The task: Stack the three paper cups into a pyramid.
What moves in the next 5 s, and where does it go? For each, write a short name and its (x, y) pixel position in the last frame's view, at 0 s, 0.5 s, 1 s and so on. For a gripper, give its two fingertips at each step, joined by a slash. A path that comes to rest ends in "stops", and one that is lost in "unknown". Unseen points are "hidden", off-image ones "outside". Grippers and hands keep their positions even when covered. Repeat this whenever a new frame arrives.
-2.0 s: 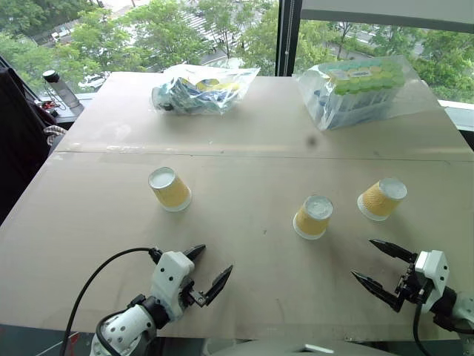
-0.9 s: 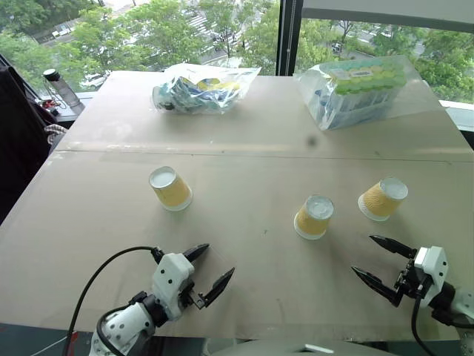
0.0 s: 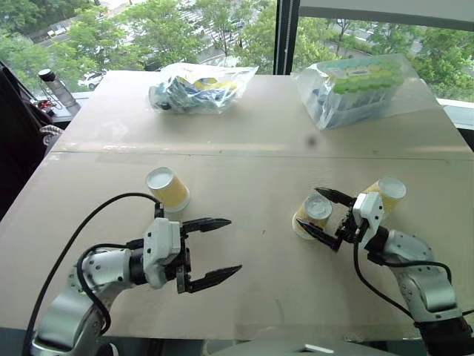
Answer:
yellow paper cup: (313, 217) (313, 219) (299, 201) (286, 183) (276, 168) (276, 168) (276, 168) (276, 168) (276, 168) (272, 168) (265, 168)
yellow paper cup: (382, 199) (382, 199) (381, 198) (380, 198) (382, 199) (380, 198) (365, 192) (340, 183) (316, 175) (304, 171) (296, 171)
yellow paper cup: (170, 189) (170, 189) (167, 190) (165, 191) (167, 190) (164, 191) (163, 191) stops
left gripper: (232, 222)/(242, 266) (229, 222)/(238, 267) (234, 208)/(249, 246) (239, 194)/(259, 225) (260, 182)/(282, 214) (274, 190)/(288, 225) (268, 189)/(284, 223) (252, 187)/(273, 215) (236, 184)/(262, 208) (232, 183)/(259, 205) (231, 182)/(258, 205)
right gripper: (314, 188)/(295, 219) (309, 194)/(297, 214) (317, 170)/(299, 192) (326, 145)/(301, 169) (362, 131)/(328, 155) (396, 167)/(360, 175) (383, 173)/(350, 177) (356, 164)/(327, 170) (328, 156)/(305, 163) (314, 154)/(290, 164) (304, 157)/(278, 171)

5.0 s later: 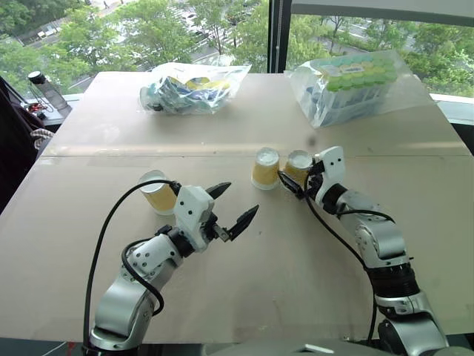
yellow paper cup: (160, 192) (163, 190) (167, 187) (169, 185) (170, 181) (178, 165) (264, 109) (295, 135) (293, 139) (288, 141) (288, 141)
left gripper: (231, 182)/(258, 205) (197, 182)/(229, 196) (163, 182)/(199, 187) (149, 180)/(185, 180) (150, 174)/(183, 173) (158, 155)/(188, 154) (252, 86)/(278, 104) (290, 112)/(309, 133) (287, 116)/(305, 137) (284, 117)/(303, 144) (295, 88)/(312, 122)
right gripper: (304, 157)/(278, 171) (310, 173)/(289, 196) (317, 188)/(301, 222) (318, 193)/(305, 231) (320, 190)/(304, 226) (323, 185)/(305, 222) (364, 185)/(338, 216) (376, 191)/(344, 220) (377, 182)/(344, 211) (376, 179)/(343, 209) (371, 185)/(340, 214)

